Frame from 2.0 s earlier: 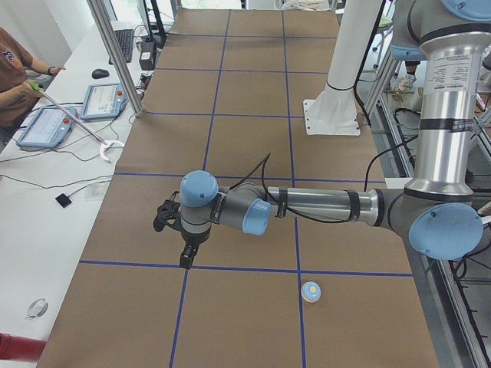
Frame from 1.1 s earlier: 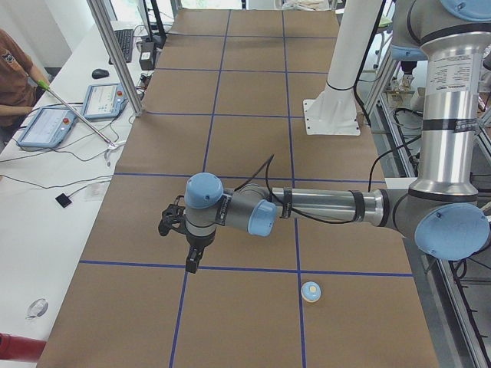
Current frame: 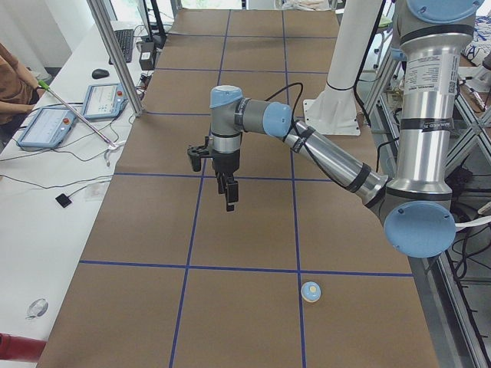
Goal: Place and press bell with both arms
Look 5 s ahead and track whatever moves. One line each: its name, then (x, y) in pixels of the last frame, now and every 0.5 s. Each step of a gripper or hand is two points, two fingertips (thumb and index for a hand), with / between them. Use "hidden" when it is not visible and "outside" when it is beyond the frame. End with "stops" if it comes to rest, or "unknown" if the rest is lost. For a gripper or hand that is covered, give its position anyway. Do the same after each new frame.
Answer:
human hand on the right: (36, 84)/(41, 89) (40, 82)/(45, 86) (43, 80)/(49, 83) outside outside outside outside (32, 97)/(36, 103) stops
robot's left gripper: (230, 211)/(223, 195) (257, 216)/(239, 207) (291, 236)/(266, 235) (314, 249)/(287, 253) (328, 259)/(302, 266) (325, 267)/(301, 273) (325, 274)/(300, 281) (324, 276)/(300, 282) (323, 282)/(298, 288) (322, 287)/(298, 292) (323, 291)/(298, 297)

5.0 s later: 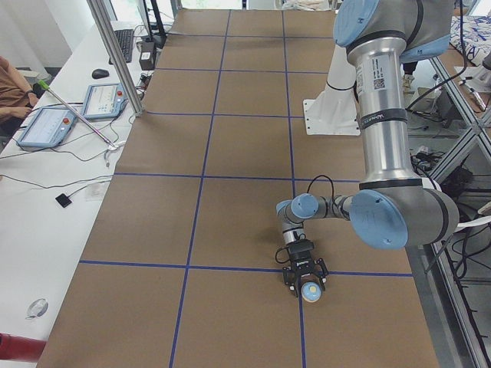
small blue bell: (311, 291) (310, 293) (310, 295) (301, 293) (259, 275) (217, 257) (197, 226) (195, 183) (194, 140) (207, 121) (213, 112)
human hand on the left: (26, 108)/(32, 111) (26, 108)/(32, 111) (26, 108)/(32, 111) (26, 108)/(32, 111) (24, 107)/(30, 111) (22, 106)/(28, 111) (21, 106)/(27, 110) (21, 106)/(27, 110) (21, 106)/(27, 110) (18, 107)/(24, 112) (15, 110)/(20, 115)
robot's left gripper: (323, 291)/(298, 297) (320, 294)/(302, 299) (320, 297)/(303, 301) (314, 298)/(297, 302) (285, 297)/(266, 298) (226, 272)/(209, 270) (181, 239)/(170, 231) (166, 186)/(162, 175) (188, 143)/(190, 134) (208, 116)/(212, 108) (214, 103)/(219, 95)

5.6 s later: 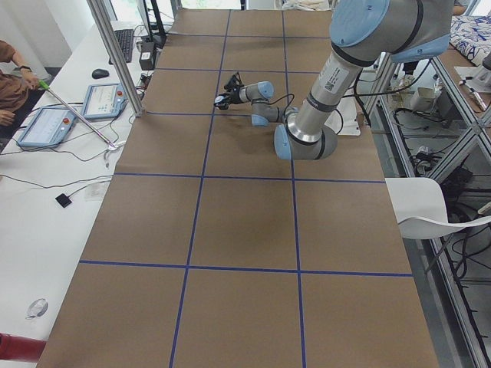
human hand on the left: (11, 113)/(15, 118) outside outside outside (17, 117)/(20, 124) (20, 115)/(23, 121) (22, 115)/(25, 121) stops
human hand on the right: (34, 78)/(38, 85) (34, 74)/(39, 80) (41, 73)/(46, 76) (49, 71)/(55, 72) (55, 71)/(61, 68) stops
robot's left gripper: (215, 104)/(219, 97) (217, 108)/(221, 100) (218, 108)/(223, 101) (219, 106)/(226, 95) (212, 93)/(219, 81) (188, 93)/(196, 82) (166, 115)/(176, 103) (159, 139)/(170, 127) (150, 160)/(163, 146) (147, 181)/(163, 167) (148, 189)/(164, 175)
robot's right gripper: (244, 12)/(243, 6) (244, 12)/(243, 6) (244, 12)/(243, 6) (243, 12)/(243, 6) (241, 11)/(240, 5) (233, 12)/(233, 7) (222, 29)/(225, 23) (221, 50)/(224, 43) (226, 70)/(229, 63) (229, 84)/(230, 82) (226, 94)/(226, 94)

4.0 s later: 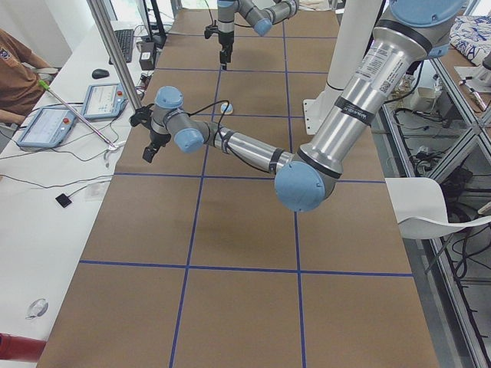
robot's left gripper: (150, 161)/(163, 147) (147, 182)/(163, 168) (148, 189)/(164, 175) (148, 189)/(164, 175) (148, 189)/(164, 174) (148, 188)/(164, 174) (147, 188)/(163, 174) (149, 199)/(166, 184) (159, 226)/(176, 208) (180, 249)/(194, 227) (192, 259)/(208, 237)
robot's right gripper: (226, 71)/(230, 64) (229, 84)/(230, 83) (226, 95)/(226, 95) (227, 102)/(227, 102) (229, 105)/(229, 105) (229, 105)/(229, 105) (223, 98)/(223, 98) (224, 77)/(227, 72) (231, 52)/(233, 44) (239, 30)/(238, 22) (243, 18)/(244, 10)

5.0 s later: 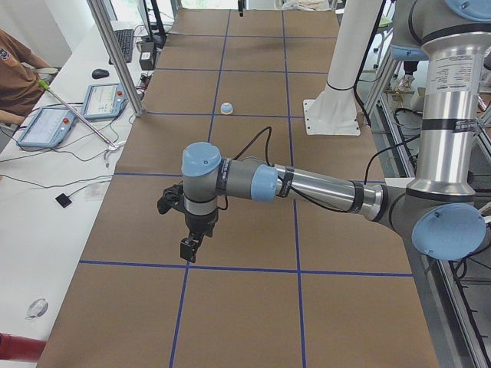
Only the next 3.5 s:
robot's left gripper: (193, 261)/(209, 238) (209, 274)/(223, 249) (212, 272)/(222, 246) (214, 274)/(224, 248) stops
robot's right gripper: (243, 17)/(244, 10) (248, 11)/(248, 4) (252, 11)/(252, 6) (253, 11)/(253, 5) (252, 6)/(252, 1) stops

